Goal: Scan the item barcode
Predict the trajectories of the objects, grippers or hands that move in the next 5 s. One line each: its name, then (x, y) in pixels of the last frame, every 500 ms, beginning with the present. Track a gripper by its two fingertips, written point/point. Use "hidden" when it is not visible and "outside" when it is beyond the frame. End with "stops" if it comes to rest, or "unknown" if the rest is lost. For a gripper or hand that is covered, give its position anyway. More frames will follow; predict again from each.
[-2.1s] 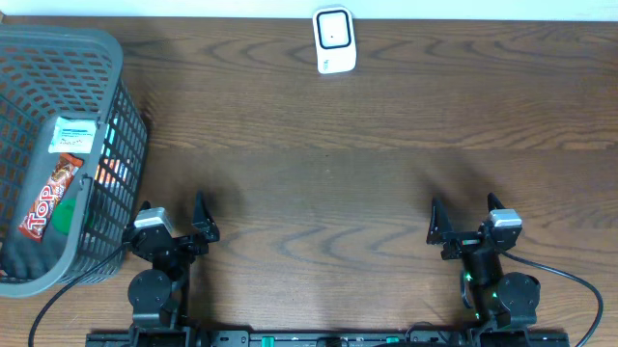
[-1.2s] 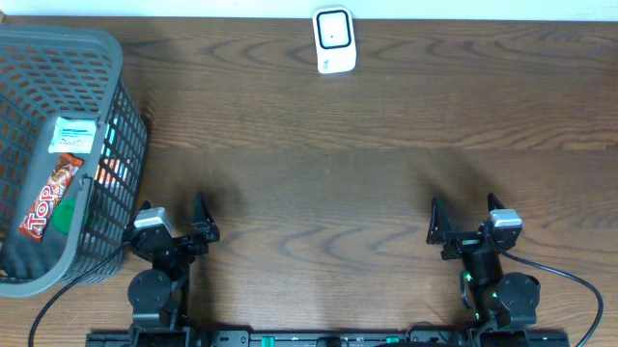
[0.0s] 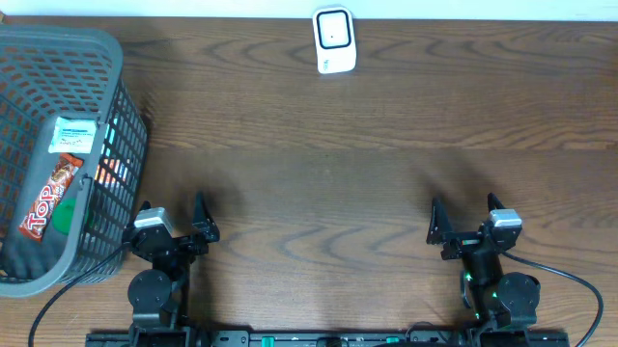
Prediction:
robot's left gripper: (150, 204)/(198, 194) (150, 204)/(198, 194) (150, 204)/(198, 194) (150, 204)/(198, 194) (154, 203)/(201, 194) (201, 201)/(243, 207) (209, 138)/(252, 148) (190, 96)/(236, 98) (6, 134)/(41, 82) (16, 207)/(40, 151) (33, 230)/(57, 181)

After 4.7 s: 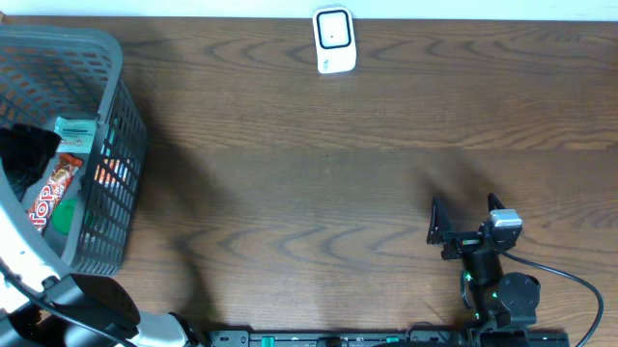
small jar with green lid: (71, 216) (71, 216) (71, 216) (71, 216) hidden hidden (15, 141) (157, 93) (257, 151) (289, 172) (292, 174)
robot's left gripper: (26, 214)/(49, 161) (42, 237)/(66, 189) (49, 237)/(71, 191) (58, 245)/(79, 201) (73, 242)/(87, 213) (70, 242)/(84, 214) outside (155, 107)/(169, 74) (253, 164)/(278, 143) (274, 190)/(288, 167) (273, 196)/(292, 160)

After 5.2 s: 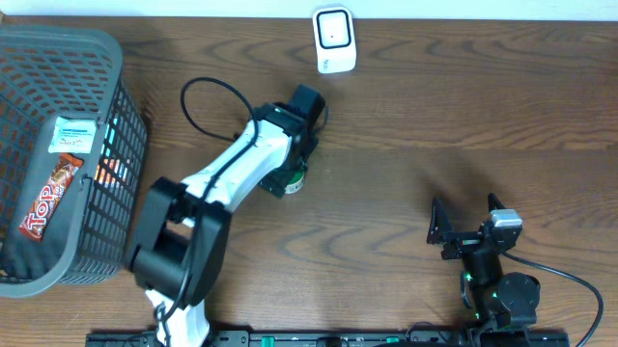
small orange and white pack: (111, 173) hidden (111, 173) (111, 173) (111, 173) (100, 167) (74, 152) (140, 141) (270, 134) (361, 166) (358, 198)
robot's left gripper: (274, 183)/(297, 147) (153, 113)/(187, 65) (40, 180)/(56, 121) (69, 188)/(84, 143) (97, 195)/(112, 156) (108, 193)/(117, 170) (93, 185)/(103, 163) (23, 133)/(26, 98) (242, 86)/(266, 70) (356, 155)/(379, 167) (355, 187)/(371, 203)

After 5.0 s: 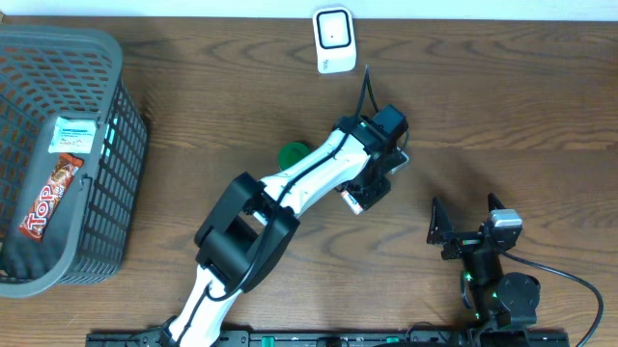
small orange and white pack: (358, 198) (350, 193) (347, 185) (345, 180) stops
red TOP candy bar: (50, 197) (50, 197) (50, 197) (50, 197) (50, 197) (50, 197) (51, 195) (52, 194) (52, 193) (24, 146) (91, 126)
robot's left gripper: (355, 187)/(371, 203) (330, 165)/(351, 201) (350, 131)/(370, 175) (73, 67)/(146, 50) outside/(11, 141) (42, 189)/(44, 144) (61, 186)/(47, 146) (67, 197)/(52, 161) (63, 192)/(63, 189) (20, 143)/(19, 139) (137, 82)/(138, 78)

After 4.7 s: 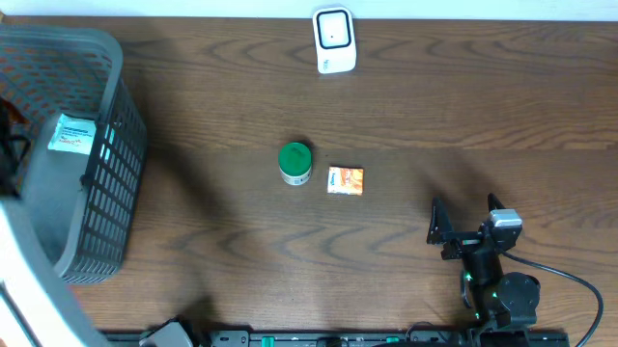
red TOP candy bar: (5, 114) (148, 134) (291, 154) (378, 169) (380, 176) (378, 171) (373, 163) (370, 164) (379, 166) stops
robot's left gripper: outside (261, 94)/(264, 93) (366, 155)/(369, 156) (384, 185)/(387, 186) (385, 212)/(388, 212) (382, 189)/(385, 189) (390, 175)/(393, 176) (380, 161)/(383, 160) (386, 180)/(406, 164) (375, 167)/(417, 150) (345, 82)/(367, 78)

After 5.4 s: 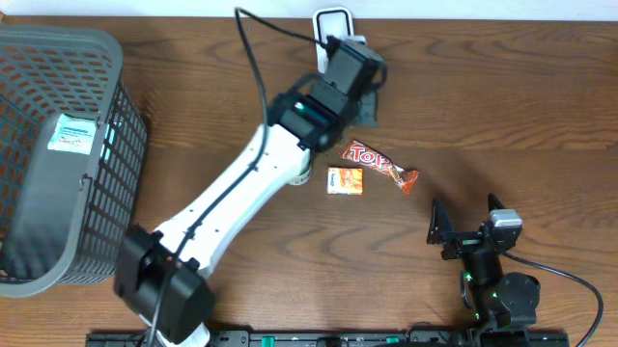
light teal wipes packet: (82, 136) hidden (82, 136) (82, 136) (82, 136) (82, 136) hidden hidden hidden (27, 93) (169, 69)
robot's left gripper: (351, 90)/(354, 90) (41, 47)/(87, 17) outside (41, 164)/(67, 138) (55, 160)/(85, 125) (73, 166)/(92, 127) (84, 162)/(95, 122) (97, 141)/(99, 132) (101, 151)/(102, 146) (33, 107)/(34, 100) (188, 84)/(192, 80)

